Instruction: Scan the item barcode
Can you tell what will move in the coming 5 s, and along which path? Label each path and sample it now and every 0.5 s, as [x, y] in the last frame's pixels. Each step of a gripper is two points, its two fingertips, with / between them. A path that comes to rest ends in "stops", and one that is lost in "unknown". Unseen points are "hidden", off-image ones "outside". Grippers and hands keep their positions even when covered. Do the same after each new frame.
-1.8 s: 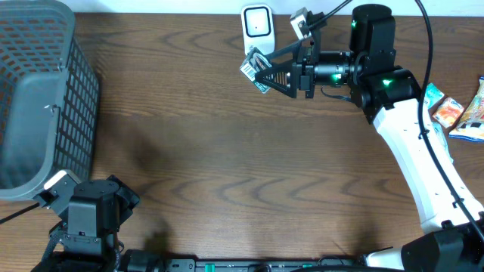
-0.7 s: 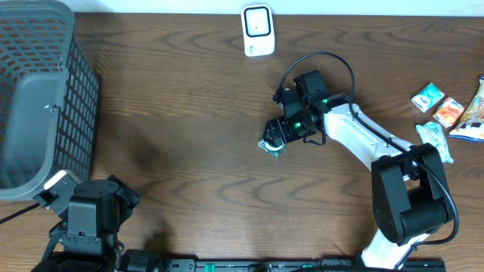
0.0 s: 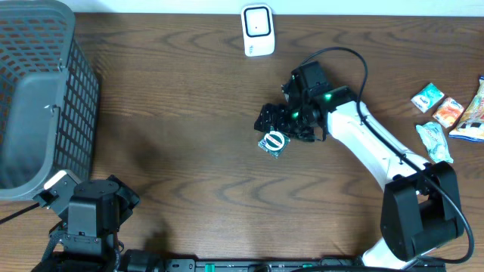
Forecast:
small dark green box with round white label: [274, 142] [274, 142] [278, 144] [283, 147] [285, 148] [286, 147] [287, 146] [287, 144] hidden [261, 44] hidden
robot's right gripper: [256, 126]/[286, 134] [264, 130]/[295, 146] [265, 142]/[294, 155] [273, 145]/[299, 152] [276, 146]/[298, 151] [277, 146]/[296, 151] [279, 147]/[296, 150] [274, 133]/[292, 134] [256, 84]/[274, 83] [259, 40]/[276, 38] [249, 8]/[266, 6]

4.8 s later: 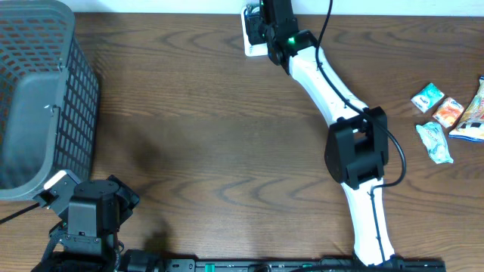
small dark green box with round white label: [256, 18] hidden hidden hidden hidden hidden [439, 115] stops
robot's right gripper: [250, 18]/[267, 15] outside outside [294, 12]/[313, 11] [417, 51]/[438, 56] [438, 85]/[476, 102] [425, 82]/[463, 105] [377, 121]/[419, 138] [370, 152]/[410, 173] [370, 152]/[410, 173] [370, 148]/[410, 167]

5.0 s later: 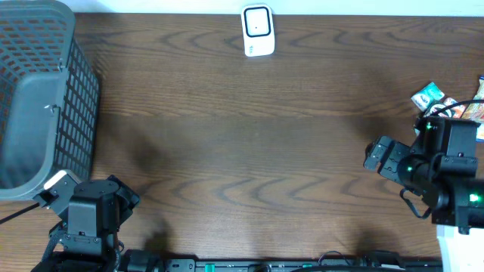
robot's right gripper: [370, 148]/[410, 167] [347, 151]/[384, 154] [335, 159]/[371, 153] [335, 160]/[372, 153] [338, 157]/[378, 151] [339, 157]/[380, 152] stops

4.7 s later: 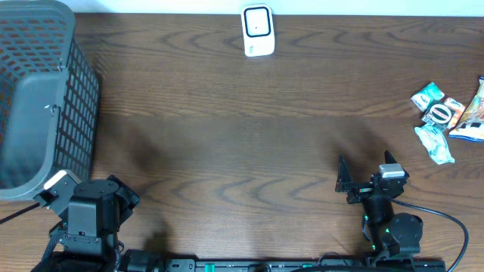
robot's left gripper: [77, 213]/[114, 181] [78, 212]/[115, 180] [108, 152]/[151, 141] [129, 161]/[171, 162] [134, 151]/[174, 153] [135, 147]/[175, 151] [141, 149]/[180, 154] [134, 155]/[172, 155] [132, 155]/[170, 154] stops

